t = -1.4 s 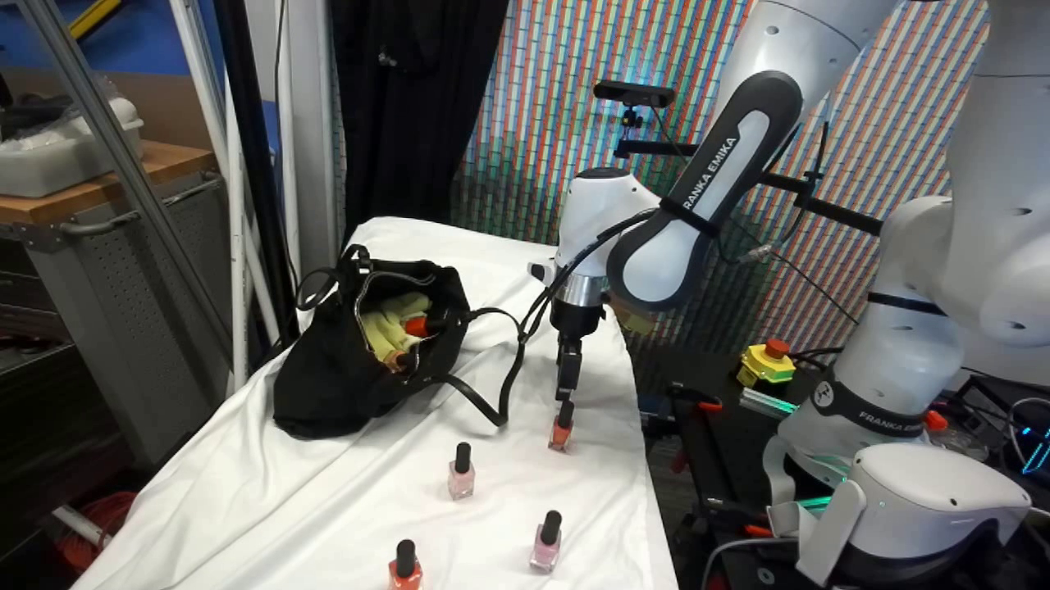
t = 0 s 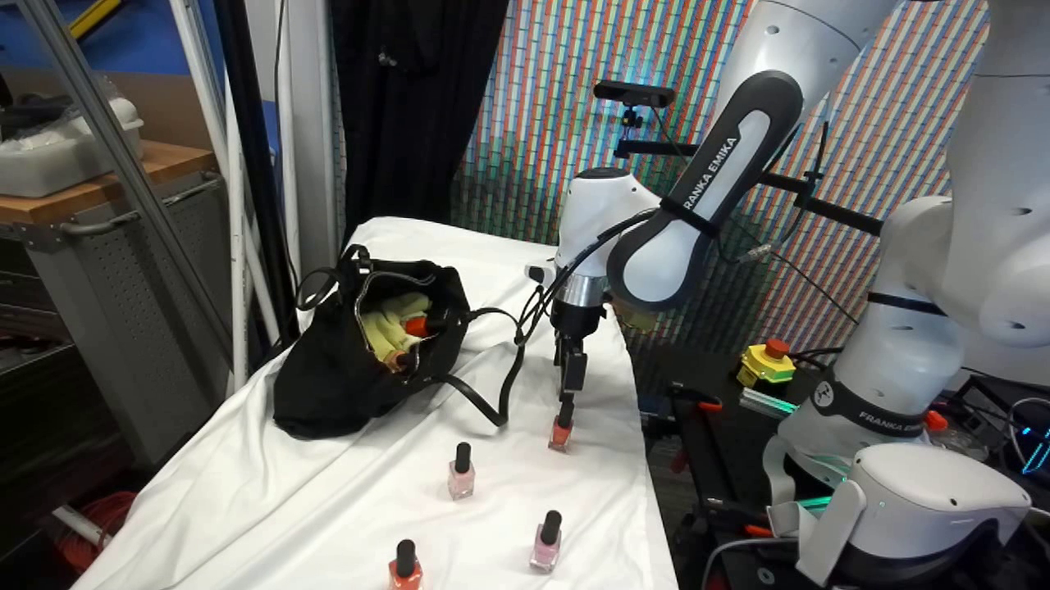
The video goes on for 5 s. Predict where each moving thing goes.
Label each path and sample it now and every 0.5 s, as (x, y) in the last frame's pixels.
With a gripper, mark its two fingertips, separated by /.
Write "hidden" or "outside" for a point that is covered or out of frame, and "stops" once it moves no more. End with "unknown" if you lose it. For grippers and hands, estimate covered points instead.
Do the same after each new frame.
peach nail polish bottle: (568, 375) (568, 375) (568, 375) (565, 355) (528, 319) (468, 302) (418, 302) (396, 303) (384, 309) (388, 323) (393, 338)
gripper: (559, 365)/(565, 399) (558, 374)/(565, 397) (560, 378)/(565, 393) (562, 360)/(566, 376) (522, 317)/(523, 334) (465, 299)/(458, 316) (424, 296)/(411, 312) (409, 299)/(394, 314) (402, 302)/(383, 318) (416, 289)/(378, 321) (456, 297)/(425, 334)

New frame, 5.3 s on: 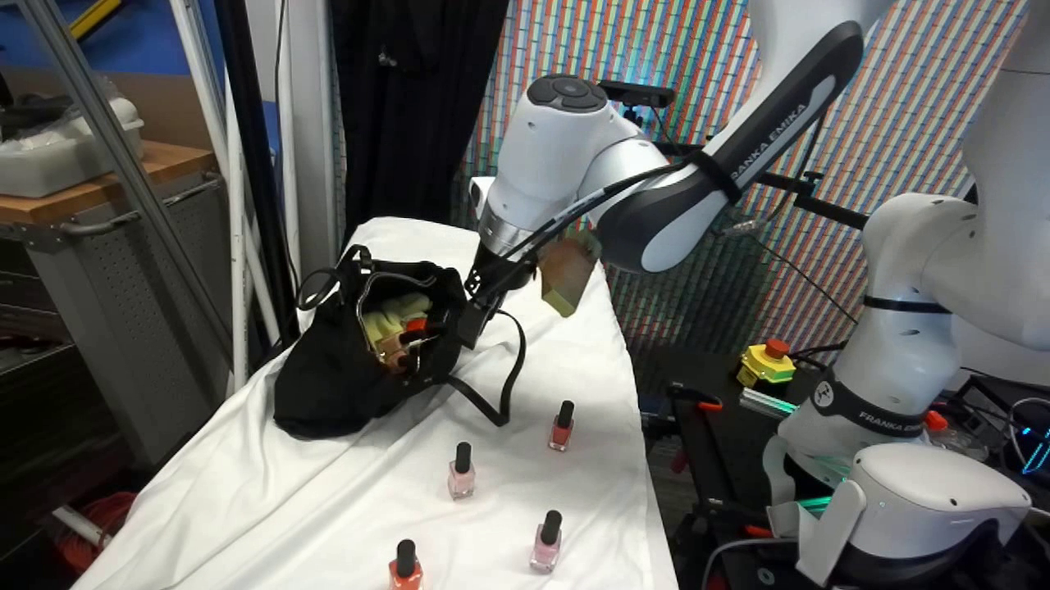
gripper: (491, 304)/(467, 343) (546, 327)/(531, 369) (571, 362)/(561, 409) (577, 378)/(571, 427) (575, 396)/(571, 447) (566, 411)/(561, 460) (564, 414)/(558, 462) (566, 416)/(560, 464) (565, 417)/(560, 464) (564, 424)/(560, 462) (562, 434)/(560, 454)

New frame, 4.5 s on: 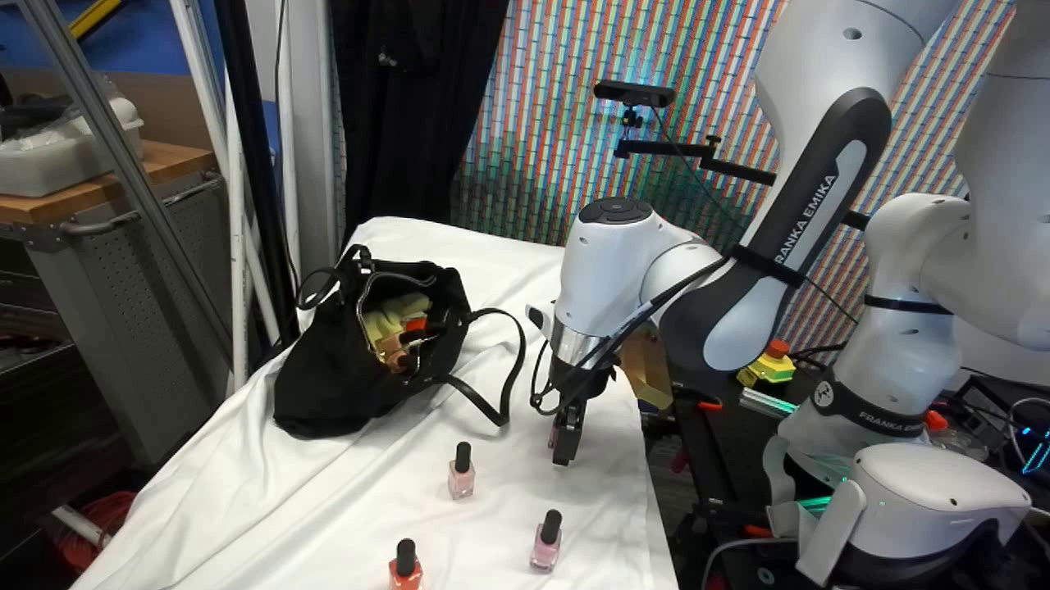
coral red nail polish bottle: (561, 426) (559, 429) (556, 421) (523, 382) (490, 342) (457, 305) (426, 308) (395, 312) (367, 315) hidden hidden
gripper: (564, 423)/(560, 462) (562, 434)/(560, 454) (557, 426)/(555, 445) (534, 378)/(530, 397) (503, 333)/(497, 350) (465, 305)/(456, 321) (422, 304)/(410, 319) (394, 316)/(380, 331) (383, 322)/(368, 337) (390, 309)/(365, 334) (409, 298)/(375, 332)

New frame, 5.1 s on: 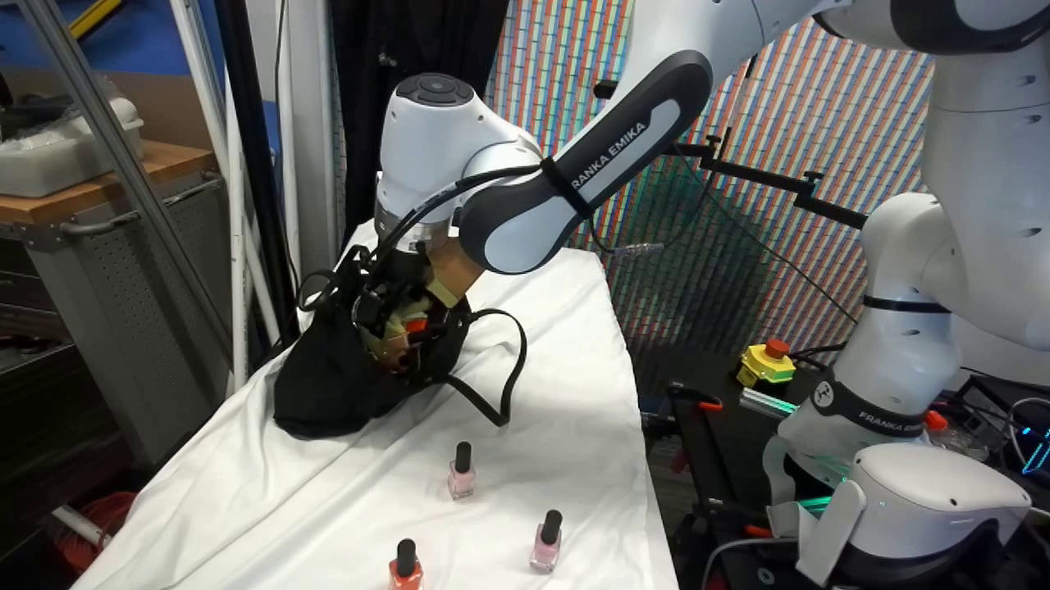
gripper: (413, 298)/(379, 333) (467, 303)/(440, 340) (515, 343)/(500, 389) (545, 400)/(541, 460) (558, 437)/(562, 508) (571, 472)/(582, 551) (570, 495)/(582, 578) (551, 506)/(557, 588) (543, 503)/(545, 581) stops

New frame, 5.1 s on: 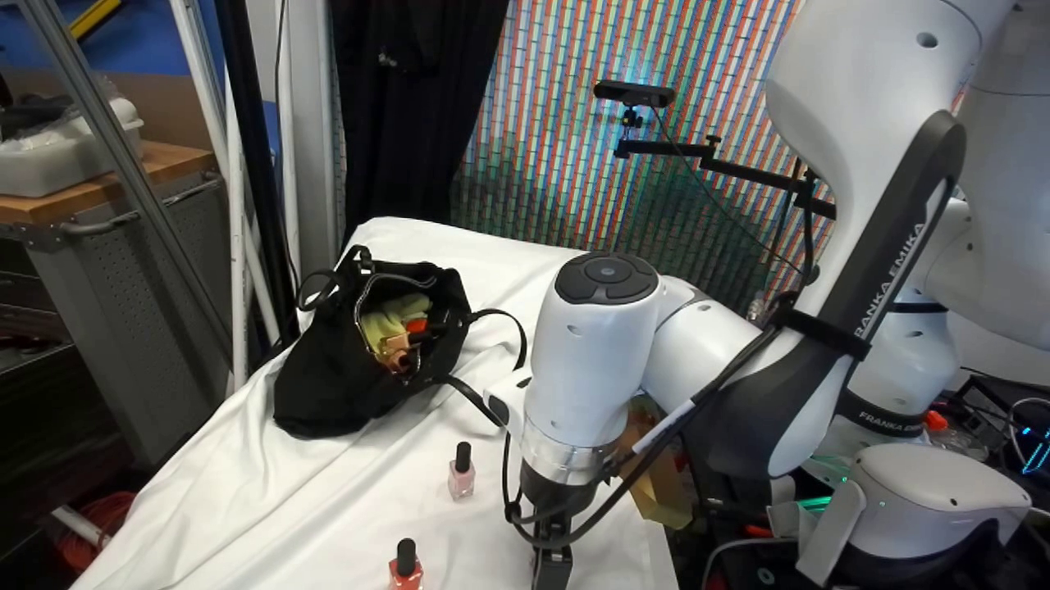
lilac nail polish bottle: (546, 542) (546, 542) (548, 541) (521, 463) (490, 386) (433, 317) (402, 308) (377, 314) (383, 328) (396, 345) (397, 346)
gripper: (540, 514)/(541, 587) (539, 535)/(539, 571) (541, 534)/(542, 567) (530, 480)/(530, 510) (487, 374)/(482, 397) (440, 303)/(428, 320) (409, 306)/(394, 322) (392, 313)/(376, 327) (400, 301)/(366, 329) (415, 302)/(377, 336) (466, 317)/(436, 358)

